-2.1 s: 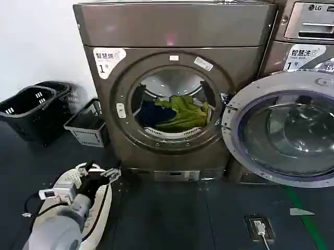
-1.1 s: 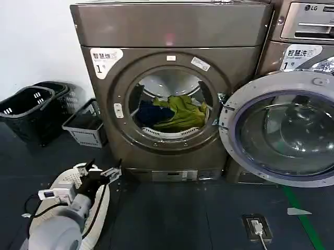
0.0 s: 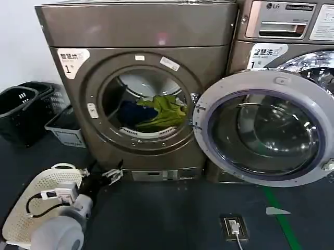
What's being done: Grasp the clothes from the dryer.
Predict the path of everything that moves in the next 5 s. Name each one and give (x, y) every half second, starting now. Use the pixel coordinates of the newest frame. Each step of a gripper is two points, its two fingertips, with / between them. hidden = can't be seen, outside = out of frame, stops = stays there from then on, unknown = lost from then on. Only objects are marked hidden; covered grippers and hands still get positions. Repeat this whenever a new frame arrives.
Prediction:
olive green garment: (163, 113) (160, 113) (156, 114) (154, 116) (154, 118) (154, 122) (153, 128) (153, 133) (151, 141) (151, 147) (152, 152)
navy blue garment: (137, 113) (134, 114) (131, 115) (129, 116) (128, 118) (127, 122) (125, 128) (123, 133) (121, 139) (118, 146) (118, 150)
robot gripper: (96, 160)/(123, 160) (99, 159)/(125, 160) (101, 158)/(127, 159) (104, 157)/(129, 159) (106, 157)/(131, 159) stops

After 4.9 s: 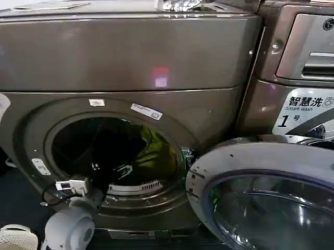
robot gripper: (106, 155)/(131, 157) (109, 152)/(134, 154) (116, 141)/(140, 143) (124, 128)/(146, 129) (129, 121)/(149, 124) (132, 121)/(151, 126) (136, 123)/(154, 132) (142, 128)/(155, 141) (146, 136)/(154, 154) (144, 144)/(141, 165) (141, 148)/(134, 170)

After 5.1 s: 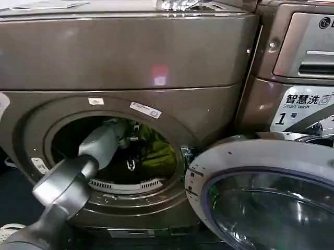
olive green garment: (152, 152) (154, 152) (154, 152) (155, 153) (155, 153) (159, 149) (158, 144) (153, 138) (148, 131) (146, 130) (145, 129)
navy blue garment: (119, 151) (121, 151) (122, 152) (123, 153) (125, 153) (135, 152) (140, 151) (142, 150) (144, 149) stops
robot gripper: (140, 149)/(133, 171) (140, 153)/(134, 172) (139, 158)/(135, 169) (140, 161)/(138, 165) (144, 157)/(143, 162) (152, 141)/(152, 146) (152, 134)/(153, 137) (148, 131)/(150, 133) (143, 128)/(146, 129) (141, 127)/(145, 129) (140, 127)/(144, 129)

